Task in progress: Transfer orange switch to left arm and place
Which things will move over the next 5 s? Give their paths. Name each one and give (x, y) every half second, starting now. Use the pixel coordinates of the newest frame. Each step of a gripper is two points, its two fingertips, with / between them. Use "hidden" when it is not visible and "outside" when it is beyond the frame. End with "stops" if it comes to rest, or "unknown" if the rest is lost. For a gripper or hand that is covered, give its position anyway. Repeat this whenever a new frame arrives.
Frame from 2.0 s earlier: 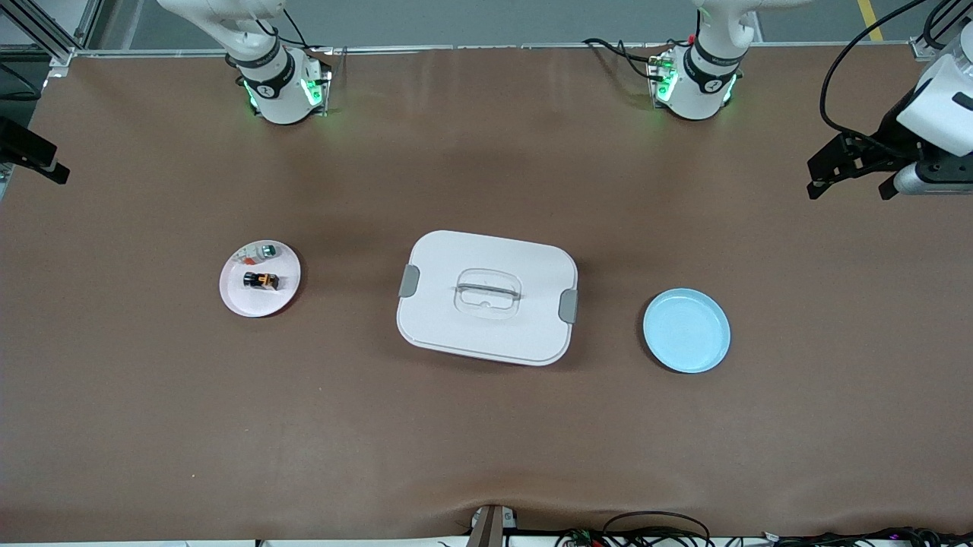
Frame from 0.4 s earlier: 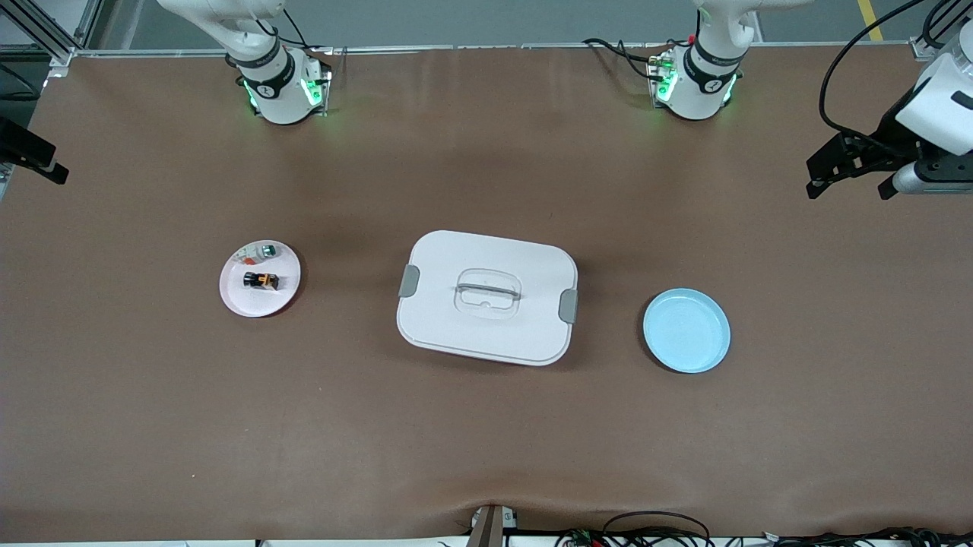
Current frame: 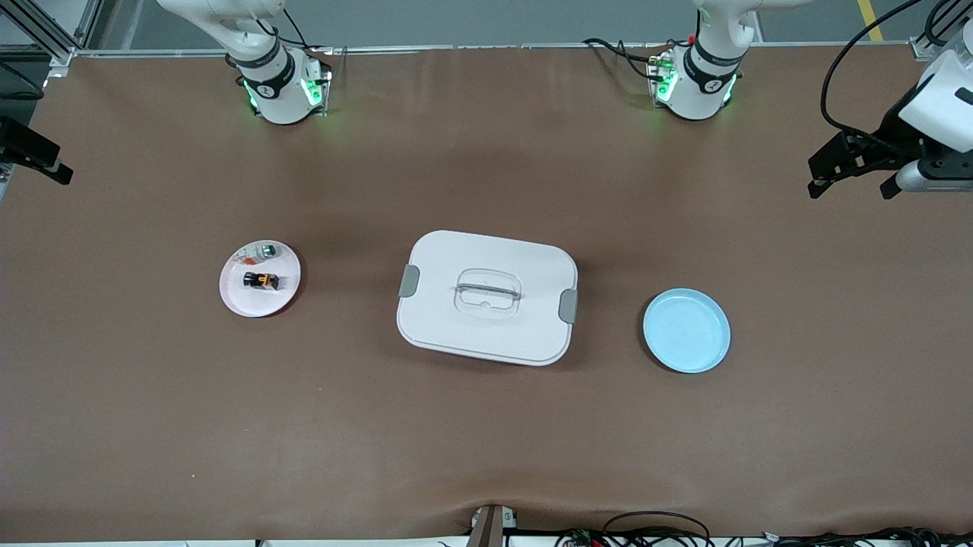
robot's right gripper: (2, 177)/(68, 179) (2, 177)/(68, 179) (48, 232)/(106, 235) (79, 265)/(136, 267) (160, 282)/(209, 287) (201, 276)/(244, 280) (226, 277)/(266, 281) (234, 281)/(274, 283) (238, 279)/(277, 282) stops

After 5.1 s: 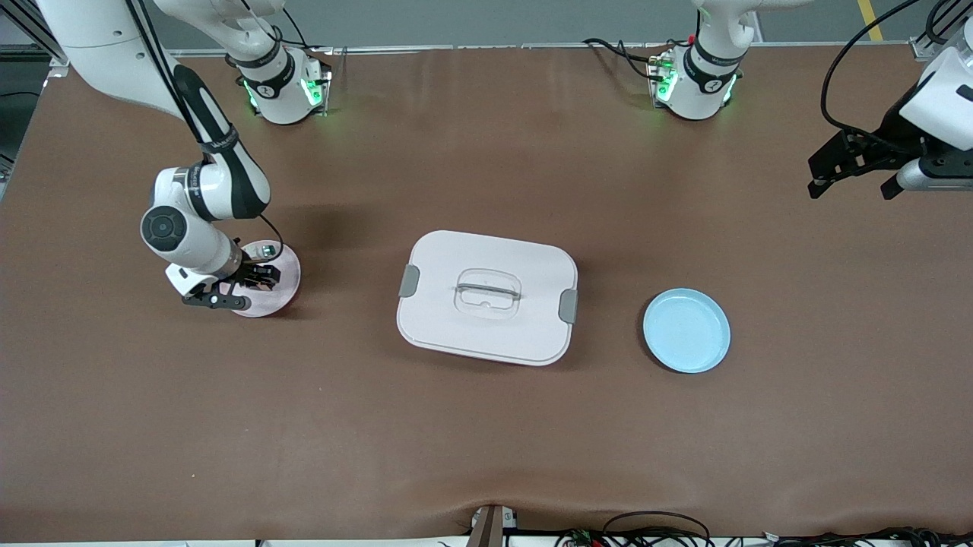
orange and black switch: (260, 278) (248, 277) (281, 264) (344, 248) (392, 246) (429, 259) (474, 254) (502, 254) (523, 252) (517, 262) (507, 277)
robot's left gripper: (813, 194)/(880, 195) (814, 194)/(881, 195) (799, 185)/(862, 191) (747, 169)/(795, 186) (668, 192)/(700, 210) (556, 194)/(587, 211) (506, 228)/(535, 241) (499, 244)/(526, 260) (506, 247)/(533, 270) (530, 249)/(554, 274) (519, 243)/(544, 269)
robot's right gripper: (241, 279)/(270, 281) (224, 275)/(254, 279) (252, 258)/(283, 263) (321, 240)/(352, 251) (379, 225)/(404, 248) (428, 228)/(442, 261) (482, 224)/(487, 261) (513, 225)/(512, 263) (534, 221)/(534, 259) (529, 232)/(527, 271) (520, 250)/(516, 289)

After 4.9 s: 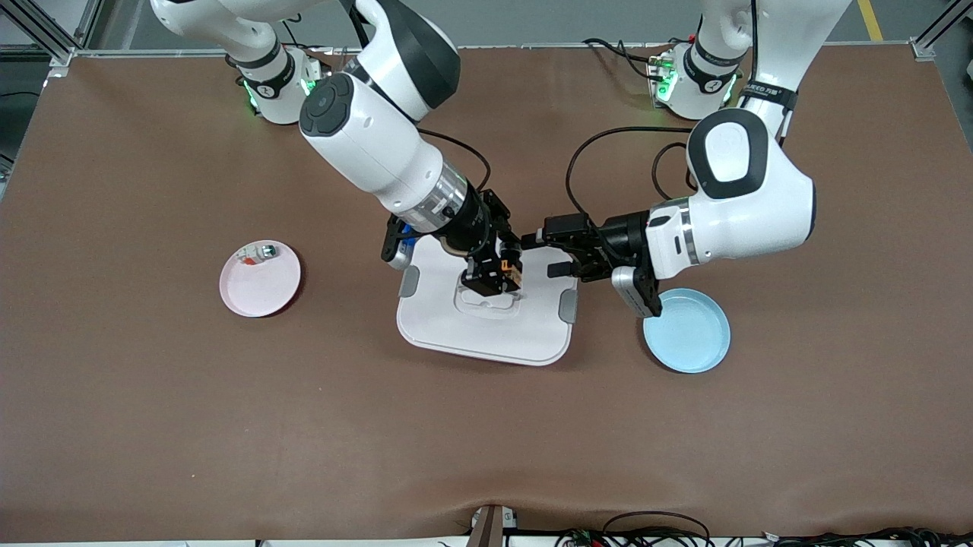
orange and black switch: (505, 277) (519, 277) (528, 274) (536, 272) (537, 272) (544, 268) (552, 262) (610, 232) (673, 198) (734, 183) (766, 178)
robot's left gripper: (521, 244)/(545, 270) (517, 249)/(543, 277) (520, 264)/(546, 292) (515, 267)/(530, 284) (515, 269)/(527, 282) (522, 276)/(534, 288) (531, 267)/(542, 280) (597, 235)/(608, 251) (650, 196)/(666, 212) (730, 192)/(751, 200) (756, 188)/(780, 187)
robot's right gripper: (518, 249)/(514, 288) (538, 242)/(536, 280) (543, 238)/(540, 277) (544, 240)/(542, 279) (545, 241)/(543, 280) (547, 230)/(543, 282) (547, 230)/(544, 282) (532, 228)/(541, 276) (456, 219)/(493, 252) (349, 222)/(399, 239) (251, 238)/(307, 236)

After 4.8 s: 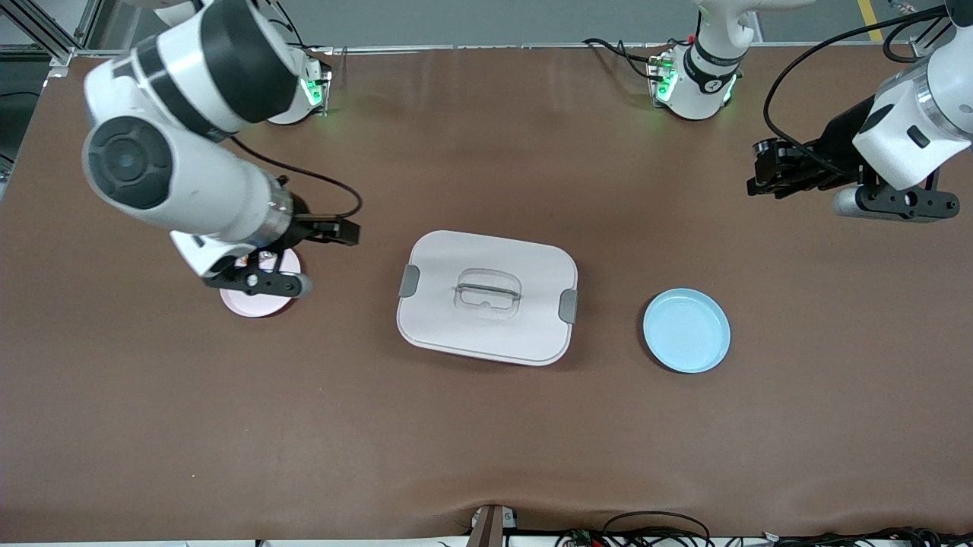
orange and black switch: (763, 178) (770, 179) (770, 207) (744, 256) (717, 291) (700, 297) (690, 303) (685, 309) (684, 318) stops
robot's left gripper: (750, 189)/(774, 192) (763, 194)/(783, 184) (781, 234)/(791, 212) (762, 285)/(763, 262) (733, 309)/(731, 288) (716, 308)/(715, 289) (702, 317)/(702, 299) (695, 324)/(696, 307) (694, 332)/(695, 315) stops
robot's right gripper: (295, 233)/(350, 238) (192, 230)/(249, 224) (139, 226)/(197, 223) (127, 228)/(184, 226) (122, 228)/(179, 227) (107, 228)/(167, 229) (79, 227)/(138, 232) (78, 233)/(138, 237) (38, 236)/(103, 240) (50, 232)/(113, 236) (42, 234)/(105, 238)

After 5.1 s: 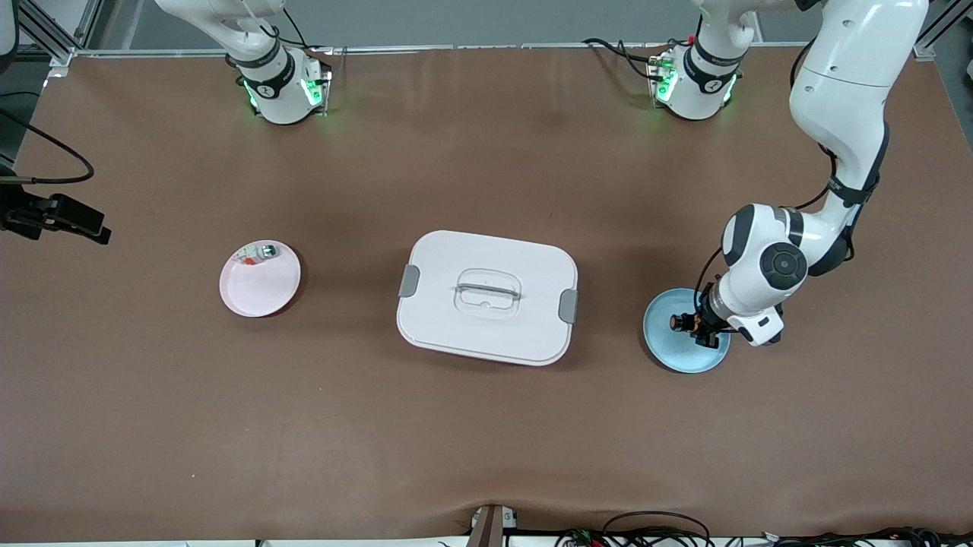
robot's left gripper: (695, 336)/(696, 319) (698, 344)/(700, 316) (705, 356)/(706, 318) (713, 359)/(713, 320) (700, 359)/(709, 322) (690, 346)/(715, 319) (689, 331)/(726, 319) (691, 328)/(733, 323) (706, 321)/(749, 317) (739, 298)/(786, 295) (777, 285)/(827, 282)
robot's right gripper: (42, 234)/(106, 238) (41, 230)/(104, 234) (46, 208)/(109, 211) (35, 202)/(98, 203) (14, 198)/(81, 193) (17, 196)/(83, 191) (17, 193)/(82, 191) stops

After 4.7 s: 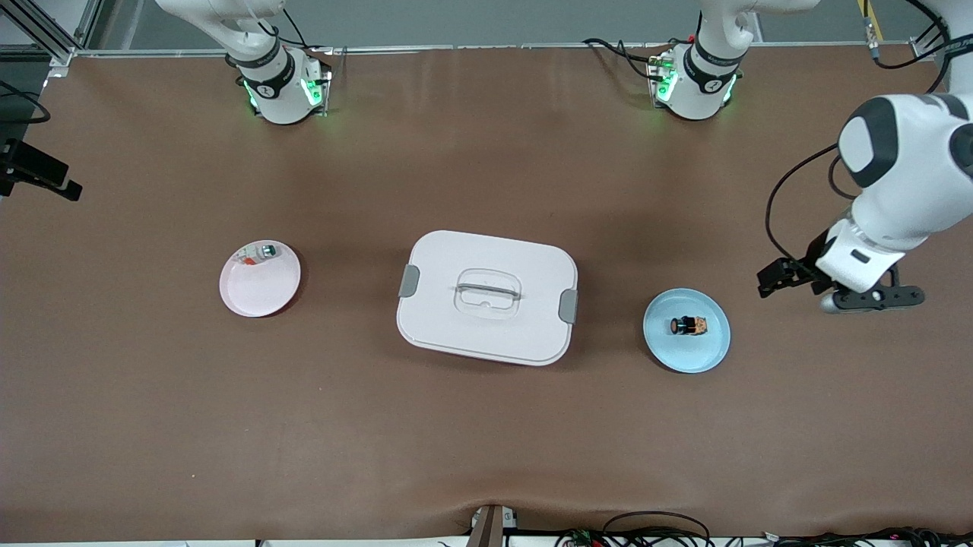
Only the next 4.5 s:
robot's left gripper: (763, 294)/(812, 291) (782, 270)/(834, 268) (799, 254)/(854, 253) (807, 246)/(865, 245) (805, 248)/(863, 247) (808, 248)/(868, 248) (817, 217)/(878, 218) (822, 197)/(885, 197) (823, 194)/(886, 193) (816, 197)/(877, 197)

